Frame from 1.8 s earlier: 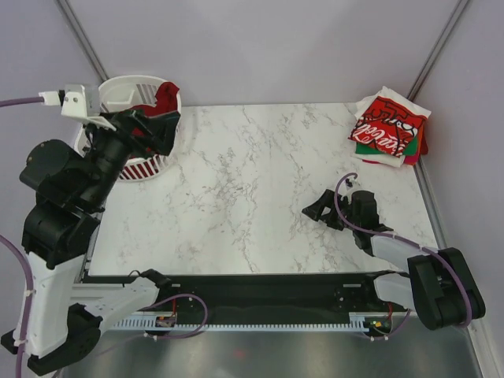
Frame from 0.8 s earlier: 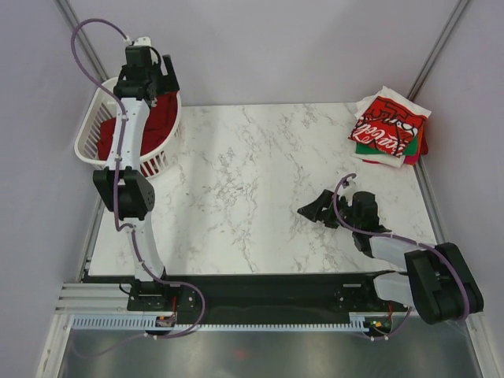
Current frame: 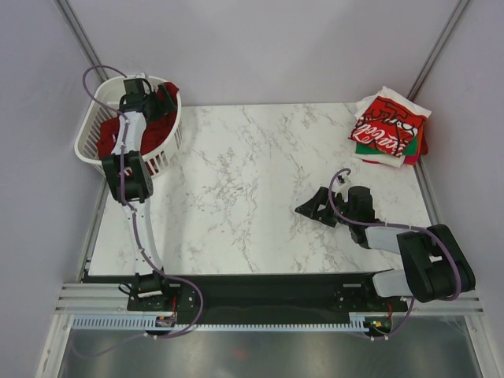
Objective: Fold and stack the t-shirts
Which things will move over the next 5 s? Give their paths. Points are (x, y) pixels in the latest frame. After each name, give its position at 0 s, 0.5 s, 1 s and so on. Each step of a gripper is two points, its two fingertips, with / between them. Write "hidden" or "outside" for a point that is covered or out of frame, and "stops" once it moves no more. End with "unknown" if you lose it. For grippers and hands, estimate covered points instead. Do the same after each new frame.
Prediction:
dark red t-shirt: (144, 128) (144, 127) (157, 100) (253, 154) (304, 193) (305, 194) (299, 189) (294, 185) (290, 183) stops
robot's left gripper: (159, 117)/(177, 108) (169, 111)/(169, 111) (161, 27)/(161, 27) (203, 83)/(229, 91) (193, 172)/(219, 172) (210, 185)/(235, 184) (215, 196)/(237, 195) (202, 186)/(227, 188) stops
robot's right gripper: (296, 210)/(310, 215) (295, 208)/(309, 214) (295, 208)/(308, 214) (326, 166)/(347, 173) (337, 187)/(361, 197) (358, 212)/(376, 231) (364, 213)/(364, 214) (370, 109)/(380, 119) (343, 164)/(361, 181) (306, 206)/(320, 215) (300, 202)/(310, 209)

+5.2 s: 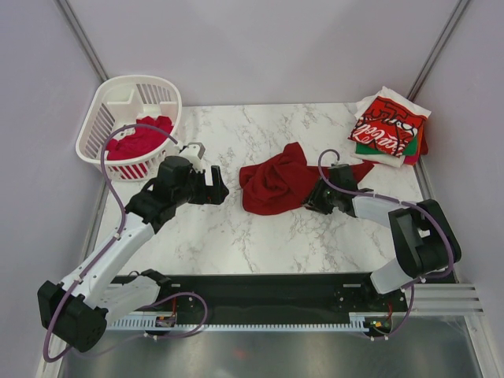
dark red t-shirt: (288, 183) (298, 179) (307, 180) (305, 192) (305, 195) (305, 195) (301, 189) (294, 182) (276, 164) (273, 233) (269, 227)
robot's left gripper: (202, 188)/(227, 191) (202, 189)/(227, 191) (201, 188)/(226, 190) (221, 177)/(244, 177) (274, 138)/(295, 140) (285, 146)/(303, 146) (303, 155)/(303, 155) (282, 104)/(282, 104) (166, 69)/(166, 69) (116, 95)/(116, 95) (159, 97)/(159, 97)
robot's right gripper: (302, 203)/(308, 207) (310, 193)/(310, 193) (368, 174)/(368, 174) (350, 234)/(350, 234) (341, 232)/(341, 232) (339, 234)/(339, 234) (339, 233)/(339, 233) (353, 175)/(353, 175) (452, 115)/(452, 115) (460, 147)/(460, 147) (420, 154)/(420, 154)

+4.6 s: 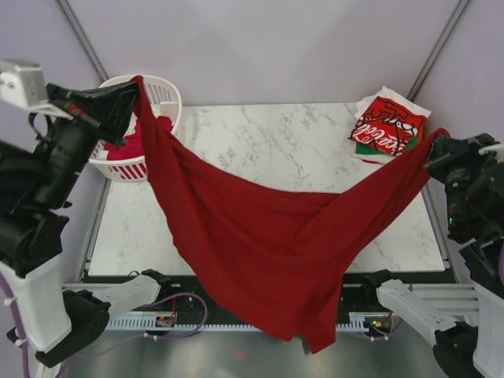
dark red t-shirt: (274, 235) (267, 223) (259, 211) (259, 211) (259, 211) (261, 196) (268, 156) (271, 188) (272, 202) stops
robot's left gripper: (138, 80)/(138, 80) (160, 135)/(160, 135) (196, 202)/(196, 202) (196, 207)/(196, 207) (194, 207)/(194, 207) stops
robot's right gripper: (439, 134)/(439, 134) (376, 184)/(376, 184) (326, 219)/(347, 232) (301, 187)/(323, 195) (288, 178)/(308, 183) (296, 178)/(296, 178) (304, 119)/(307, 119) (313, 196)/(339, 200) (286, 193)/(309, 193) (290, 226)/(305, 225) (290, 235)/(297, 235)

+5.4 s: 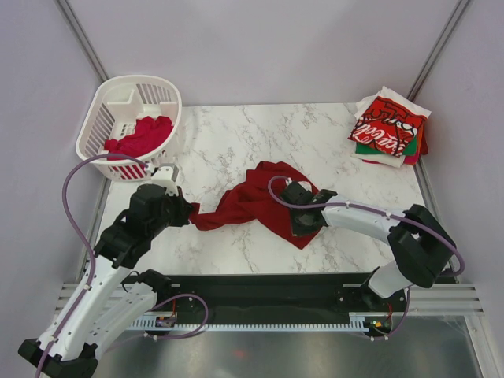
dark red t-shirt: (272, 202) (263, 204) (252, 207) (287, 200) (282, 176) (297, 194) (298, 197) (298, 197) (285, 189) (269, 181) (268, 181)
robot's left gripper: (191, 205)/(191, 205) (158, 157)/(158, 157) (89, 158)/(89, 158) (123, 120)/(123, 120) (210, 37)/(225, 46) (202, 83)/(219, 79) (250, 96)/(266, 97) (260, 149)/(275, 146) (242, 144)/(259, 139) (211, 139)/(227, 131) (216, 122)/(236, 117)
robot's right gripper: (298, 234)/(298, 234) (361, 96)/(361, 96) (485, 115)/(485, 115) (466, 88)/(466, 88) (372, 81)/(378, 84) (352, 87)/(376, 98) (326, 126)/(352, 134) (334, 142)/(361, 149) (331, 149)/(358, 156) (327, 153)/(353, 159) (317, 159)/(342, 164)

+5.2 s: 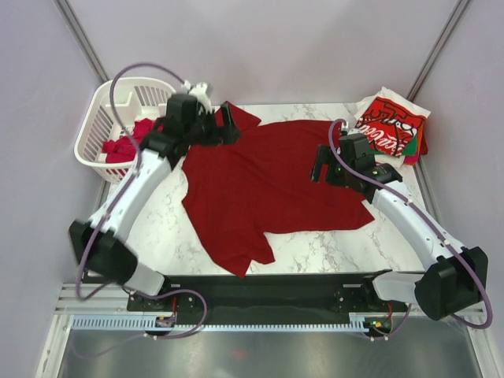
robot's left gripper: (216, 136)/(240, 135) (207, 254)/(230, 250) (218, 276)/(242, 272) (224, 277)/(246, 273) (233, 277)/(248, 274) (241, 274)/(241, 274) (224, 261)/(224, 261) (209, 265)/(209, 265) (210, 266)/(210, 266) (210, 266)/(210, 266) (211, 261)/(211, 261)
robot's right gripper: (311, 174)/(337, 179) (314, 183)/(339, 187) (316, 185)/(341, 190) (316, 189)/(342, 193) (316, 193)/(342, 196) (316, 197)/(342, 200) (328, 199)/(354, 205) (364, 211)/(383, 228) (367, 212)/(376, 223) (366, 218)/(366, 218) (374, 218)/(374, 218)

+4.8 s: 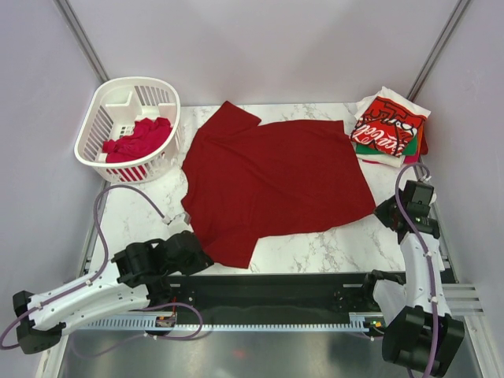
dark red t-shirt: (266, 181) (265, 187) (262, 188) (264, 177) (263, 173) (261, 169) stops
robot's left gripper: (212, 261)/(212, 261) (202, 260)/(202, 260) (190, 258)/(190, 258) (210, 210)/(210, 210) (208, 171)/(208, 171) (205, 153)/(205, 153) (203, 153)/(204, 153) (189, 132)/(215, 132) (182, 217)/(207, 211) (174, 214)/(196, 201) (175, 220)/(195, 205)
robot's right gripper: (374, 211)/(374, 211) (369, 227)/(369, 227) (370, 220)/(370, 220) (372, 186)/(372, 186) (366, 174)/(366, 174) (357, 168)/(357, 168) (346, 162)/(357, 172) (347, 141)/(370, 155) (344, 193)/(362, 208) (350, 199)/(360, 211) (357, 207)/(357, 207)

